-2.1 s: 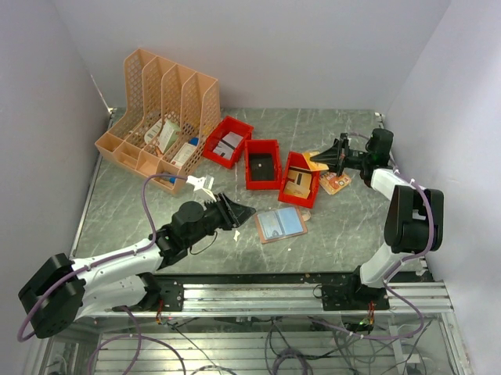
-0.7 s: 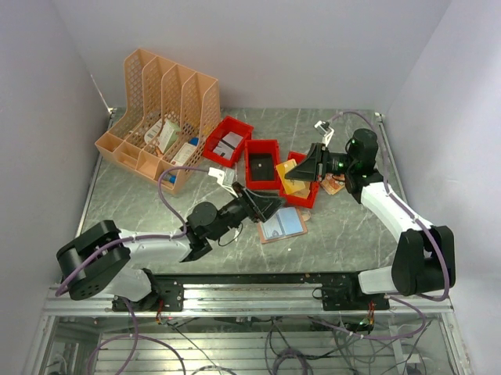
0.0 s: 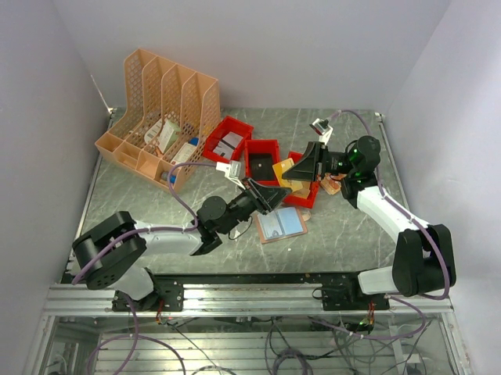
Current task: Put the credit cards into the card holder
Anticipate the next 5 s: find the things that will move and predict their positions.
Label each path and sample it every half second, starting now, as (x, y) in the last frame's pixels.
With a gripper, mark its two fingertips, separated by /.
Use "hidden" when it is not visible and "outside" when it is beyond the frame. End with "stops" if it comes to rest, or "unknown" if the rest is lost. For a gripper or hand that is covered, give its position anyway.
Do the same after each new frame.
gold credit card: (287, 175) (287, 179) (285, 188) (283, 198) (283, 200) (284, 202) (286, 216) (293, 206) (301, 191) (303, 189) (295, 204)
red bin with gold cards: (300, 180) (300, 180) (300, 180) (300, 180) (300, 180) (300, 180) (300, 180) (302, 173) (304, 163) stops
robot's left gripper: (290, 189)/(291, 189) (287, 192)/(287, 192) (277, 212)/(277, 212) (278, 213)/(278, 213) (278, 212)/(278, 212) (264, 205)/(270, 210) (237, 211)/(246, 214) (236, 214)/(246, 217) (237, 213)/(246, 216) (246, 216)/(253, 217) (271, 224)/(273, 224)
robot's right gripper: (282, 175)/(282, 175) (284, 172)/(283, 165) (290, 198)/(287, 182) (283, 201)/(283, 200) (283, 199)/(282, 196) (283, 196)/(283, 195) (285, 216)/(285, 216) (296, 207)/(296, 207) (303, 189)/(304, 189) (304, 181)/(305, 181) (294, 207)/(294, 207)

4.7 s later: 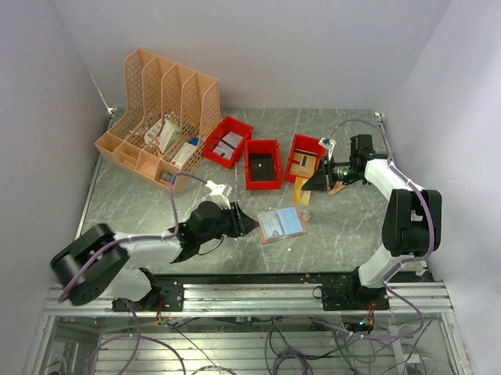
gold credit card: (302, 191) (291, 211) (288, 217) (287, 220) (287, 221) (286, 219) (286, 216) (286, 214) (286, 216) (285, 218) (282, 220)
robot's left gripper: (253, 223)/(258, 223) (272, 226)/(273, 226) (269, 228)/(269, 228) stops
robot's right gripper: (302, 188)/(302, 188) (291, 207)/(291, 207) (287, 214)/(287, 214) (287, 216)/(287, 216) (285, 218)/(286, 218) (285, 217)/(286, 217) (285, 211)/(285, 211) (286, 209)/(287, 209) (284, 212)/(285, 212) (284, 215)/(285, 215) (281, 217)/(282, 217)

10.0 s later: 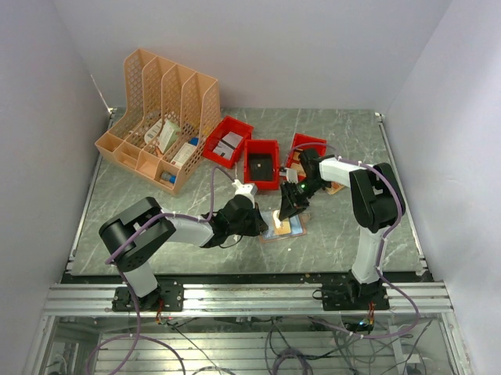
robot's left gripper: (266, 227)/(267, 227) (266, 227)/(266, 227) (268, 223)/(269, 223) (293, 217)/(294, 217) (294, 218)/(295, 218) (289, 217)/(291, 217) (286, 219)/(287, 219) (281, 219)/(282, 219) (278, 215)/(280, 215) (254, 226)/(257, 226) (248, 227)/(249, 227)

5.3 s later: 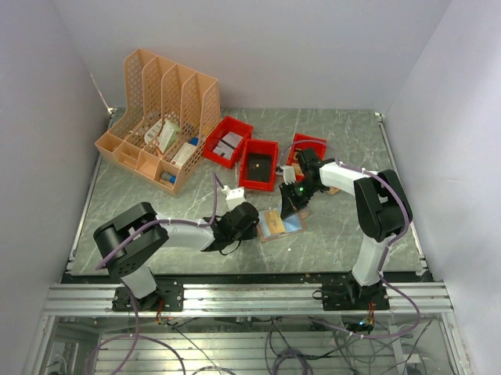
robot's left gripper: (255, 229)/(256, 228) (259, 227)/(259, 227) (258, 228)/(259, 228) (260, 228)/(260, 228) (255, 229)/(256, 229) (244, 212)/(258, 213) (238, 225)/(252, 221) (245, 230)/(259, 225) (253, 228)/(266, 223) (254, 230)/(268, 223) (261, 227)/(272, 220)
robot's right gripper: (281, 218)/(282, 217) (278, 219)/(279, 218) (279, 214)/(280, 214) (279, 217)/(280, 217) (279, 212)/(279, 211) (280, 184)/(282, 179) (284, 204)/(288, 193) (295, 203)/(300, 194) (300, 206)/(302, 202) (302, 211)/(305, 209) (302, 211)/(304, 209)

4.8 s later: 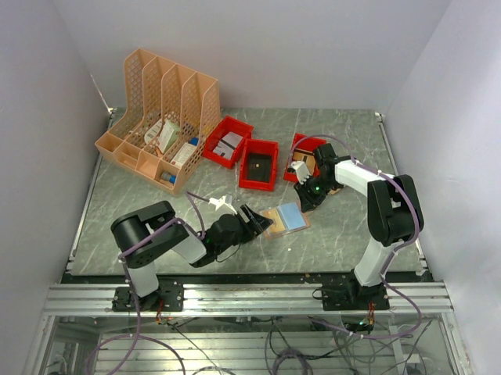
robot's left gripper: (260, 228)/(271, 221) (262, 227)/(272, 221) (259, 228)/(269, 223) (254, 224)/(266, 220) (243, 219)/(258, 216) (237, 222)/(253, 219) (232, 224)/(248, 221) (231, 225)/(246, 221) stops
robot's right gripper: (302, 211)/(304, 209) (302, 211)/(304, 209) (302, 211)/(304, 209) (302, 202)/(306, 197) (307, 165)/(313, 156) (297, 162)/(309, 154) (296, 161)/(312, 156) (299, 161)/(314, 157) (300, 167)/(309, 165) (300, 164)/(310, 162) (301, 155)/(314, 144)

